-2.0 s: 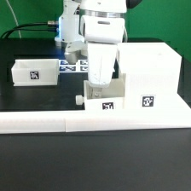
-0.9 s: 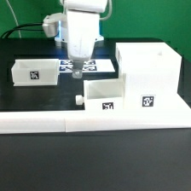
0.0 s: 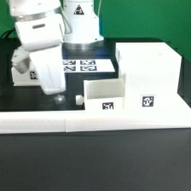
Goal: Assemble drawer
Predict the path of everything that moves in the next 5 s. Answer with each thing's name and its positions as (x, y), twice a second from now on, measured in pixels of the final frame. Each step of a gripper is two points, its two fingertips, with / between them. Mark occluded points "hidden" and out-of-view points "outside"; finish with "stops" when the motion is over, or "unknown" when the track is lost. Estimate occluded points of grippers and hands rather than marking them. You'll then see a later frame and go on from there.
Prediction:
white drawer with knob: (104, 97) (107, 97) (110, 96) stops
gripper: (58, 101)/(56, 87) (73, 103)/(73, 89) (76, 103)/(75, 89) (79, 103)/(81, 88) (75, 104)/(78, 89) (81, 103)/(82, 87) (87, 103)/(88, 87) (86, 104)/(87, 88) (87, 102)/(87, 85) (85, 102)/(87, 86) (85, 103)/(86, 86)

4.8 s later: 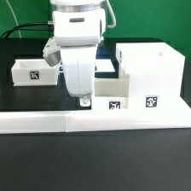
gripper: (85, 102)/(87, 86) (87, 104)/(86, 88) (86, 104)/(87, 86) (83, 105)/(84, 88) (87, 106)/(88, 88) (85, 105)/(88, 87) (85, 106)/(87, 88) (77, 107)/(81, 88) (87, 106)/(88, 87) (85, 107)/(87, 88) (81, 105)/(87, 87)

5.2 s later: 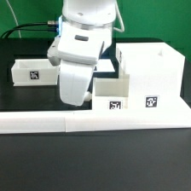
white drawer with knob: (111, 95) (111, 95) (111, 96) (111, 96) (111, 96) (111, 96) (111, 96) (111, 96) (114, 96) (123, 97) (123, 97)
gripper: (77, 104)/(84, 85) (73, 99)/(80, 81) (80, 98)/(88, 80) (73, 99)/(81, 81) (58, 102)/(62, 82) (65, 98)/(66, 76) (72, 97)/(72, 75) (73, 98)/(73, 75) (90, 100)/(91, 77) (100, 99)/(100, 76) (85, 95)/(85, 72)

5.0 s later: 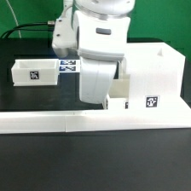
white drawer with knob: (123, 97) (123, 97) (123, 97) (126, 97) (126, 97) (126, 97) (126, 97) (126, 97) (126, 97) (126, 97) (128, 97)
gripper: (85, 95)/(85, 72) (79, 89)/(80, 69) (84, 95)/(83, 74) (95, 95)/(93, 73) (97, 92)/(98, 70) (95, 92)/(95, 69) (86, 85)/(87, 63) (73, 87)/(74, 65) (80, 90)/(84, 67) (86, 92)/(90, 69) (88, 93)/(90, 69)

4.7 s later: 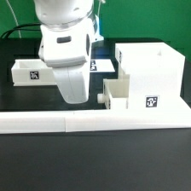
white drawer with knob: (126, 97) (130, 96) (134, 96) (137, 96) stops
gripper: (86, 93)/(89, 69) (95, 93)/(97, 69) (107, 92)/(109, 68) (93, 91)/(96, 68) (86, 82)/(91, 61) (86, 81)/(91, 60) (77, 73)/(90, 55) (69, 60)/(92, 48) (64, 60)/(90, 52) (59, 59)/(83, 52) (60, 59)/(84, 53)

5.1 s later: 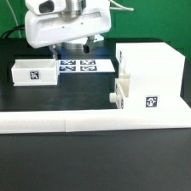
white drawer tray: (36, 72) (36, 72) (36, 72) (36, 72) (40, 73) (42, 73) (48, 71) (56, 61) (61, 61) (67, 64) (72, 67)
gripper: (59, 58)/(83, 53) (48, 60)/(73, 57) (47, 70)/(71, 66) (46, 74)/(70, 70) (55, 73)/(64, 72) (58, 72)/(60, 72) (64, 69)/(66, 68) (72, 58)/(74, 58) (77, 59)/(78, 58) (75, 61)/(76, 60) (73, 63)/(73, 62)

